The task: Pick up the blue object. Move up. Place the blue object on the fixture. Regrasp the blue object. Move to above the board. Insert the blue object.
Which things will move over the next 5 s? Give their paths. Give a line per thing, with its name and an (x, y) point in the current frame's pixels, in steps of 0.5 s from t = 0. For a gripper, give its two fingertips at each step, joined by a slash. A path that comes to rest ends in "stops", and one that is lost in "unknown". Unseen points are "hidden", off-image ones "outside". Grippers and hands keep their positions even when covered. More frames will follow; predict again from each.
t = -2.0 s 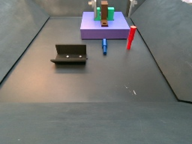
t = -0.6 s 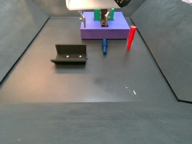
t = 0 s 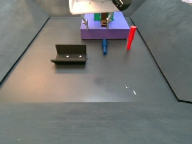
blue peg: (105, 47) (105, 47) (105, 47) (105, 47) (105, 47) (104, 47) (104, 46) (104, 46) (104, 46) (100, 43) (95, 38)
gripper: (87, 29)/(106, 28) (91, 35)/(109, 34) (92, 37)/(110, 37) (93, 40)/(111, 39) (94, 42)/(111, 41) (94, 43)/(111, 42) (98, 42)/(106, 41) (98, 42)/(106, 42) (98, 42)/(106, 42) (99, 34)/(107, 34) (93, 30)/(102, 30)

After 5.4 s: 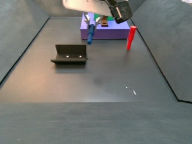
blue peg: (91, 34) (82, 32) (74, 30) (70, 34) (72, 42) (70, 44) (70, 46) stops
gripper: (86, 27)/(95, 29) (76, 24)/(86, 26) (67, 20)/(78, 21) (63, 25)/(74, 26) (66, 33)/(76, 34) (64, 34)/(74, 35) (64, 38)/(74, 38) (65, 38)/(74, 39) (58, 35)/(80, 35) (56, 21)/(79, 22) (56, 19)/(79, 19)

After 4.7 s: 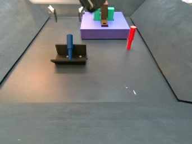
gripper: (55, 19)/(78, 20) (56, 19)/(78, 19) (53, 20)/(76, 18) (51, 23)/(74, 21) (53, 30)/(75, 27) (55, 35)/(77, 32) (57, 38)/(79, 36) (58, 39)/(80, 37) (59, 41)/(80, 39) (60, 43)/(81, 41) (60, 44)/(81, 42)

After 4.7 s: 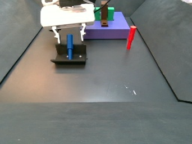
blue peg: (70, 47) (72, 46) (71, 46) (70, 38) (69, 30) (67, 19) hidden hidden hidden hidden hidden
gripper: (60, 44)/(81, 41) (64, 43)/(77, 42) (66, 43)/(75, 42) (65, 43)/(75, 42) (66, 43)/(75, 42) (59, 11)/(71, 10) outside outside outside outside outside

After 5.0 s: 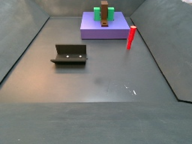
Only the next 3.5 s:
blue peg: hidden hidden hidden (103, 2) (103, 3) (103, 4) (103, 7) (103, 9)
gripper: outside outside outside outside outside outside (99, 4)/(106, 4) (99, 6)/(105, 5)

